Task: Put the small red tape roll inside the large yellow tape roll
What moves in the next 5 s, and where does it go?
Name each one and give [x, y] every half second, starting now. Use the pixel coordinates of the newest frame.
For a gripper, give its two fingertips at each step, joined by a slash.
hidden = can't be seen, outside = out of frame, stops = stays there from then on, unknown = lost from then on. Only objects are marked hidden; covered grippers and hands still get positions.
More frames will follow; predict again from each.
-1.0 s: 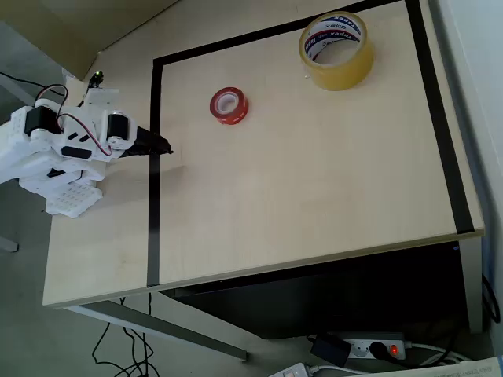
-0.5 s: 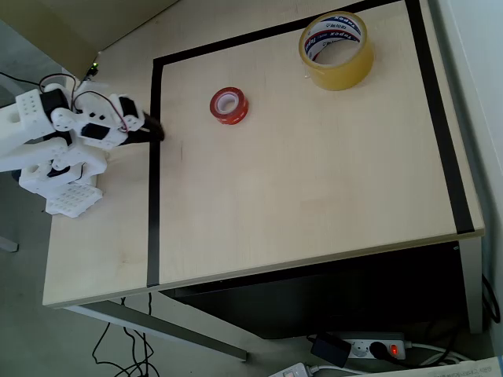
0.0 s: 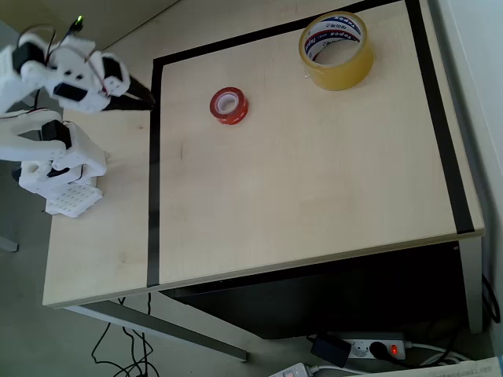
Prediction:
small red tape roll: [229, 105] [229, 105] [229, 105] [234, 99] [248, 84] [262, 69] [286, 44] [301, 24] [311, 34] [326, 50] [325, 50]
gripper: [155, 106]/[155, 106] [175, 97]/[193, 79] [187, 117]/[210, 95] [200, 127]/[224, 107] [213, 126]/[218, 122] [242, 102]/[246, 97] [283, 69]/[287, 64] [295, 40]/[297, 33] [304, 53]/[308, 44] [299, 54]/[301, 50] [237, 76]/[237, 76]

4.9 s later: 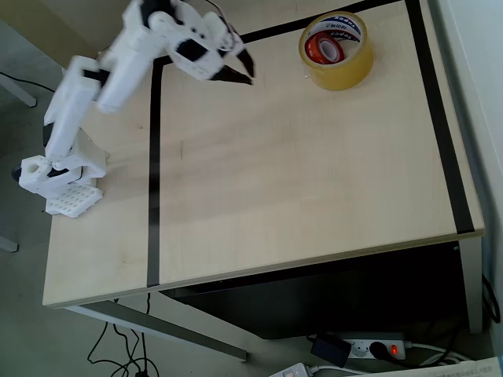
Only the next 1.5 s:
gripper: [252, 79]/[252, 79] [209, 90]/[209, 90] [192, 137]/[192, 137] [164, 145]/[164, 145]

